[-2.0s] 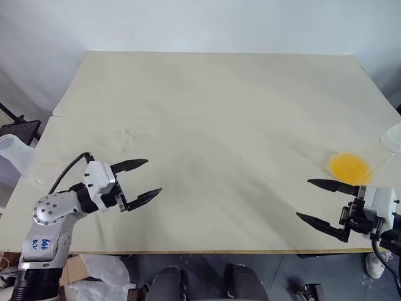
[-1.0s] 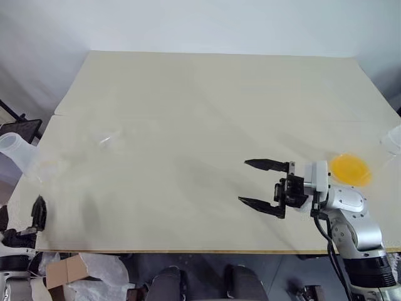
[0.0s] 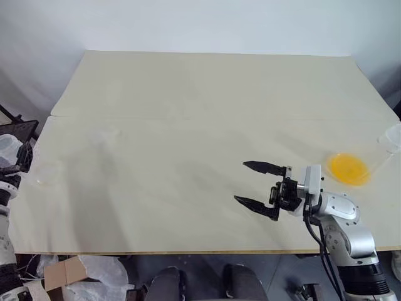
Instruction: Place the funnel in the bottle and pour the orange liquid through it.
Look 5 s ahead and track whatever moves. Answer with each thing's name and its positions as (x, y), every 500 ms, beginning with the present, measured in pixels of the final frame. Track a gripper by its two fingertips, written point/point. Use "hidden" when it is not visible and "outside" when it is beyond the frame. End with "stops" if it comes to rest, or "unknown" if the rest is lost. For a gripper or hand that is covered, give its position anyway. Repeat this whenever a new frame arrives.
frosted plastic conical bottle: (31, 161) (31, 161) (91, 119) (217, 147) (229, 144) (230, 141) (228, 140) (226, 137) (222, 136) (220, 135) (223, 138)
left gripper: (0, 148)/(28, 141) (3, 144)/(26, 139) (81, 102)/(109, 112) (221, 123)/(230, 143) (238, 124)/(247, 151) (238, 122)/(247, 152) (236, 125)/(242, 154) (225, 122)/(234, 147) (220, 117)/(230, 141) (219, 114)/(231, 137) (230, 113)/(243, 133)
right gripper: (242, 163)/(234, 196) (242, 161)/(231, 193) (281, 152)/(263, 182) (318, 178)/(291, 206) (319, 180)/(289, 206) (316, 178)/(286, 204) (310, 173)/(282, 200) (306, 173)/(278, 200) (305, 173)/(277, 200) (304, 174)/(276, 200) (306, 177)/(278, 202)

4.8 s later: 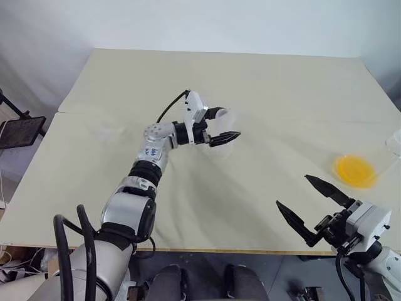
frosted plastic conical bottle: (220, 135) (227, 142) (248, 152) stops
small clear funnel: (108, 135) (108, 135) (108, 135) (108, 135) (108, 135) (108, 135) (108, 135) (108, 135) (130, 131) (178, 123) (226, 115)
left gripper: (227, 110)/(241, 133) (235, 117)/(246, 132) (265, 129)/(273, 147) (260, 117)/(268, 142) (199, 104)/(212, 130) (100, 144)/(123, 158) (73, 158)/(100, 164) (103, 137)/(123, 142) (136, 129)/(146, 132) (180, 125)/(185, 128) (224, 121)/(224, 124)
right gripper: (305, 176)/(276, 201) (309, 180)/(279, 204) (323, 184)/(291, 208) (320, 184)/(289, 208) (303, 171)/(278, 198) (271, 156)/(255, 188) (256, 154)/(244, 188) (258, 158)/(244, 191) (267, 161)/(249, 191) (285, 165)/(263, 193) (303, 169)/(276, 195)

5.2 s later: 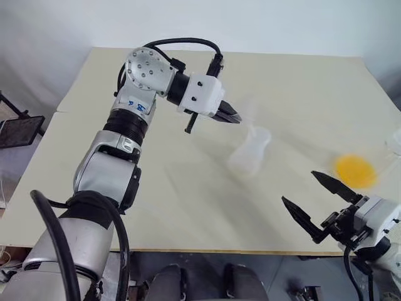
small clear funnel: (245, 112) (256, 116) (259, 127) stops
large clear glass flask: (366, 156) (366, 156) (366, 156) (366, 156) (366, 156) (366, 156) (366, 156) (347, 140) (323, 120) (300, 100) (306, 95)
left gripper: (242, 120)/(240, 123) (253, 126)/(251, 130) (274, 117)/(262, 140) (211, 111)/(212, 140) (175, 137)/(184, 159) (179, 138)/(188, 161) (180, 142)/(189, 166) (183, 140)/(194, 164) (187, 139)/(198, 163) (192, 137)/(203, 162) (196, 138)/(207, 163)
right gripper: (311, 171)/(281, 196) (307, 172)/(277, 196) (308, 172)/(276, 195) (378, 172)/(335, 183) outside outside (400, 132)/(374, 137) (370, 115)/(347, 126) (331, 96)/(309, 114) (292, 77)/(271, 103) (289, 80)/(273, 106)

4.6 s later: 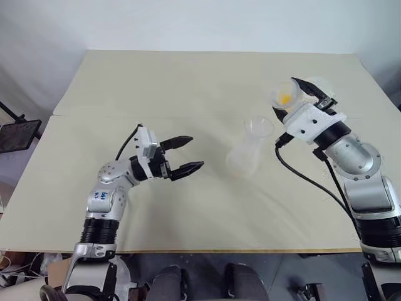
large clear glass flask: (301, 98) (307, 94) (313, 89) (317, 84) (318, 82) (319, 81) (322, 79) (322, 78) (322, 77) (323, 76) (324, 74)
left gripper: (194, 138)/(204, 162) (197, 138)/(208, 163) (200, 139)/(211, 164) (201, 139)/(212, 163) (201, 138)/(213, 163) (202, 138)/(213, 163) (203, 138)/(214, 163) (203, 138)/(215, 163) stops
right gripper: (291, 77)/(271, 103) (288, 81)/(273, 106) (286, 85)/(274, 109) (284, 87)/(275, 111) stops

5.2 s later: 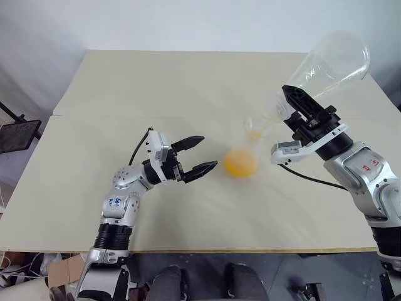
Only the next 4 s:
large clear glass flask: (324, 73) (326, 68) (323, 71) (329, 88) (358, 110) (363, 134) (365, 144) stops
left gripper: (205, 137)/(218, 162) (206, 137)/(219, 161) (206, 136)/(220, 161) (205, 136)/(219, 161) (205, 137)/(218, 162) (206, 135)/(218, 161) (199, 139)/(210, 165) (178, 150)/(188, 176) (157, 161)/(168, 188)
right gripper: (282, 86)/(277, 112) (283, 83)/(279, 110) (283, 84)/(277, 109) (316, 83)/(297, 103) (380, 88)/(348, 100) (393, 108)/(360, 115) (382, 130)/(352, 139) (336, 156)/(315, 178) (303, 179)/(290, 211)

